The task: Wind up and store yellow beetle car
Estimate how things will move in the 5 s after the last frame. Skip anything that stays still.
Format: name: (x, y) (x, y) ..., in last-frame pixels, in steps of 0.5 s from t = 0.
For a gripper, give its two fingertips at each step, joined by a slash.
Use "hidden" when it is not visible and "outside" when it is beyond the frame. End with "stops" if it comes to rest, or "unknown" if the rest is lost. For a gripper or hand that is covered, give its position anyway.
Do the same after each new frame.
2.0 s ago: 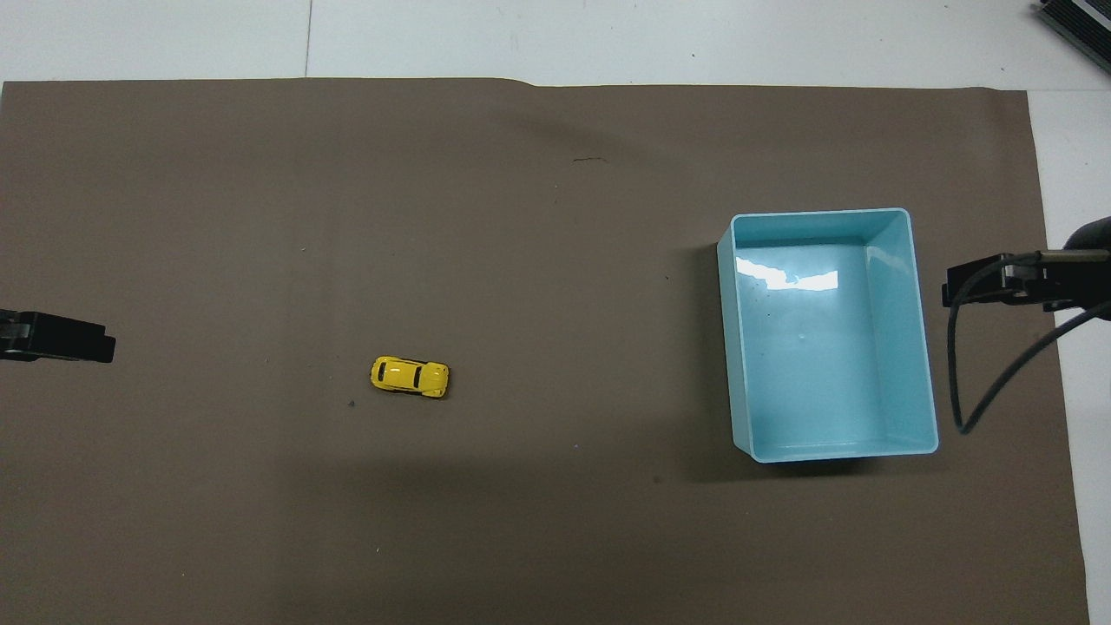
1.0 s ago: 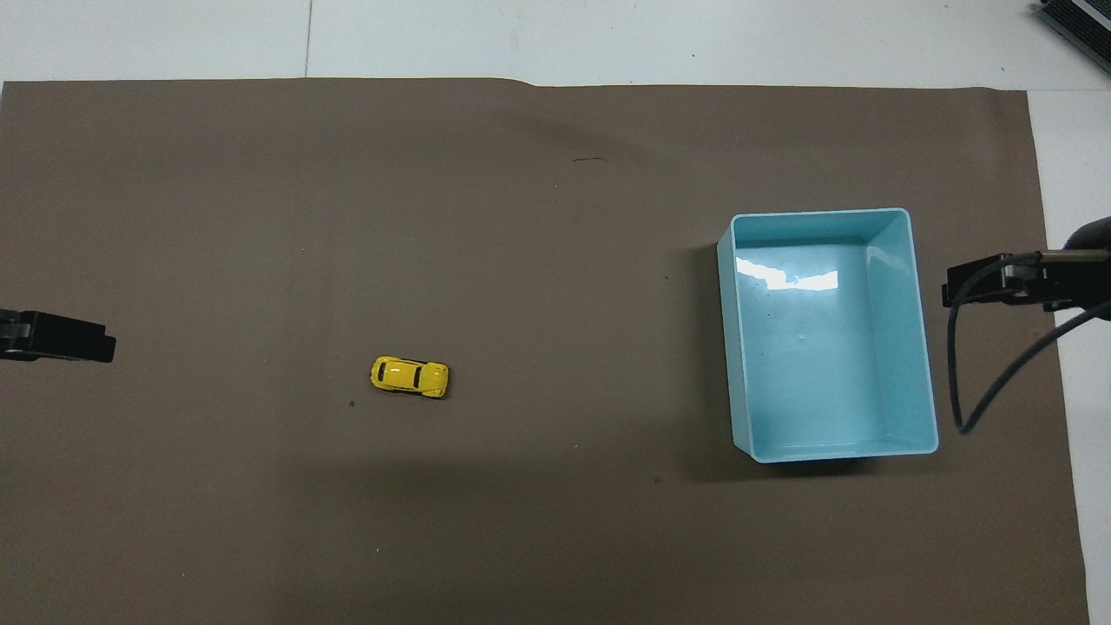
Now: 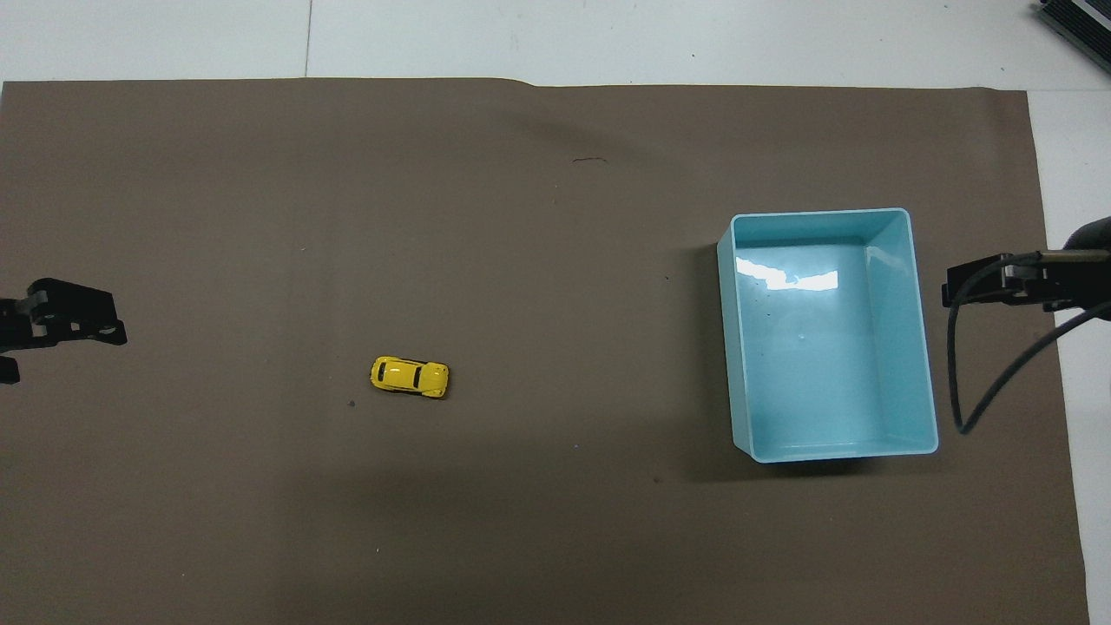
yellow beetle toy car: (410, 377) (410, 377) (410, 377) (410, 377) (410, 377) (410, 377) (410, 377) (410, 377) (408, 363) (404, 363) (362, 363)
robot's left gripper: (111, 332)/(10, 369) (137, 319)/(55, 385) (153, 286)/(126, 373) (215, 288)/(213, 368) (329, 315)/(332, 387) (408, 339)/(410, 403) (404, 338)/(408, 400) (406, 346)/(409, 387) (405, 347)/(410, 372) (402, 347)/(406, 371) (359, 347)/(361, 372)

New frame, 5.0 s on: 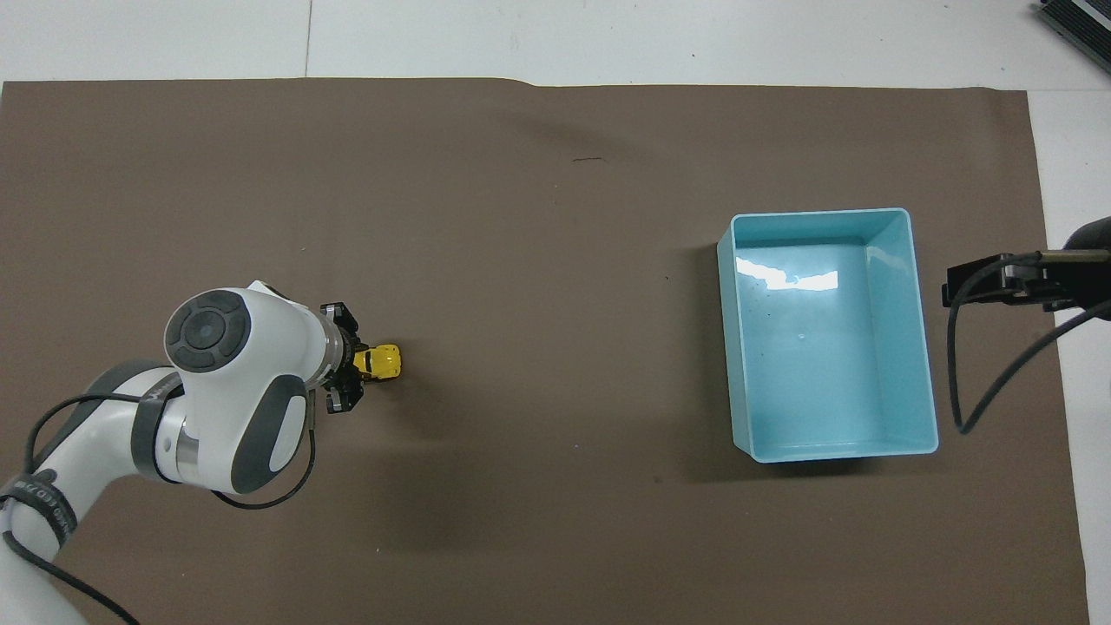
yellow beetle toy car: (363, 363) (337, 363) (355, 363) (496, 349) (675, 330) stops
robot's left gripper: (361, 347)/(364, 372) (334, 347)/(336, 371) (333, 336)/(335, 380) (328, 312)/(331, 376) (328, 312)/(330, 376) (328, 308)/(329, 373) (294, 279)/(284, 350) (250, 251)/(223, 326) (236, 240)/(189, 310) (217, 233)/(153, 292) (178, 284)/(89, 301)
robot's right gripper: (1045, 299)/(950, 295) (1045, 299)/(950, 295) (1045, 299)/(950, 295) (1045, 299)/(950, 295) (1045, 299)/(950, 295) (1045, 299)/(950, 295) (1012, 299)/(920, 297) (933, 294)/(847, 274) (883, 303)/(810, 258) (804, 305)/(754, 246) (740, 316)/(716, 251)

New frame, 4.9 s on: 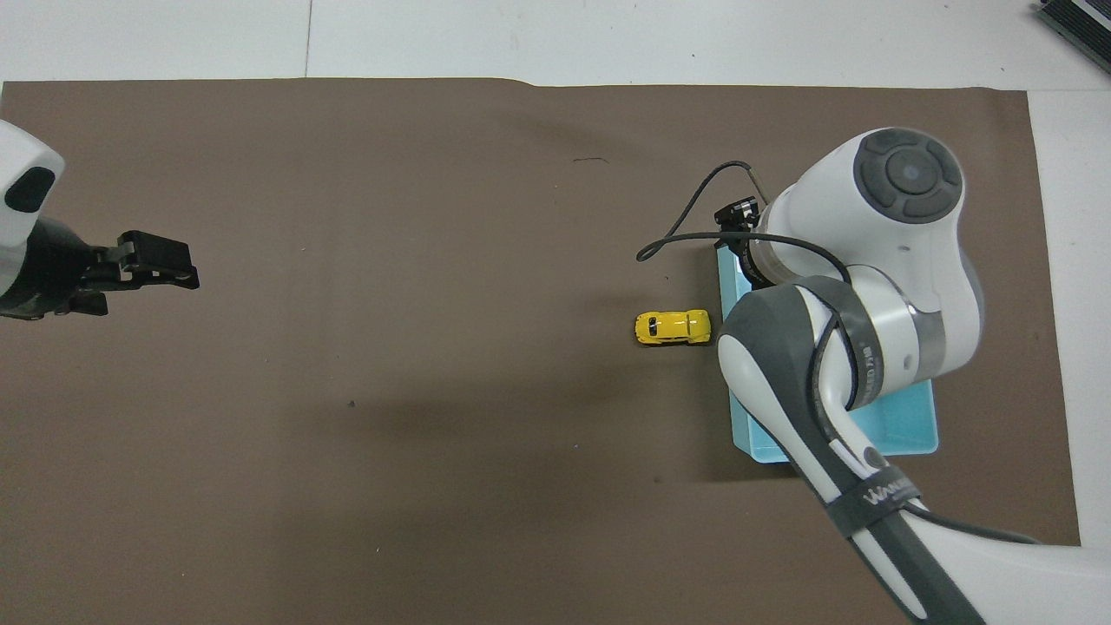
yellow beetle toy car: (672, 328) (672, 328) (672, 328) (677, 335) (677, 331) (686, 323) (701, 318) (751, 309) (808, 303) (831, 312) (829, 329)
robot's left gripper: (187, 276)/(101, 302) (161, 295)/(67, 292) (170, 301)/(76, 295) (129, 330)/(26, 325) (129, 334)/(26, 329) (130, 334)/(28, 329) (141, 335)/(39, 328) (110, 332)/(8, 331) stops
robot's right gripper: (753, 312)/(724, 247) (701, 336)/(688, 271) (674, 360)/(663, 300) (671, 356)/(664, 317) (668, 352)/(662, 320) (678, 340)/(672, 306) (694, 336)/(686, 298) (748, 327)/(729, 293) (813, 322)/(781, 301) (851, 323)/(814, 315) (844, 336)/(809, 333)

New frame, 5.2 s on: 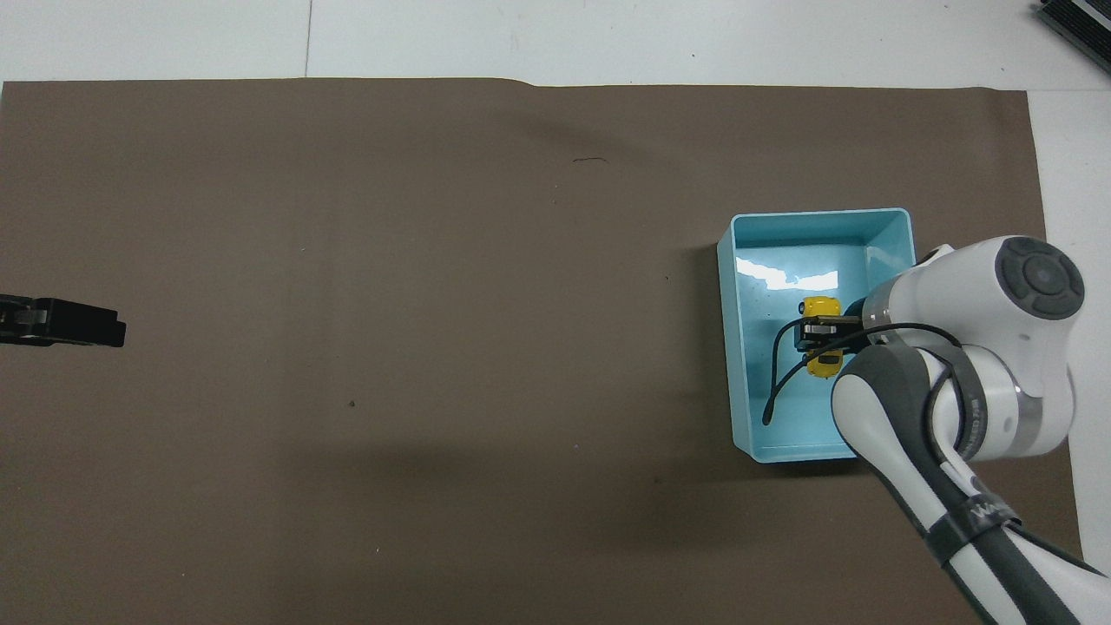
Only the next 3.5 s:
yellow beetle toy car: (823, 337) (810, 365) (805, 380) stops
robot's right gripper: (835, 347)/(802, 344) (821, 380)/(790, 379) (836, 382)/(790, 379) (898, 338)/(830, 335) (995, 303)/(915, 296) (1058, 310)/(966, 297) (1089, 312)/(990, 298) (1084, 310)/(986, 297)

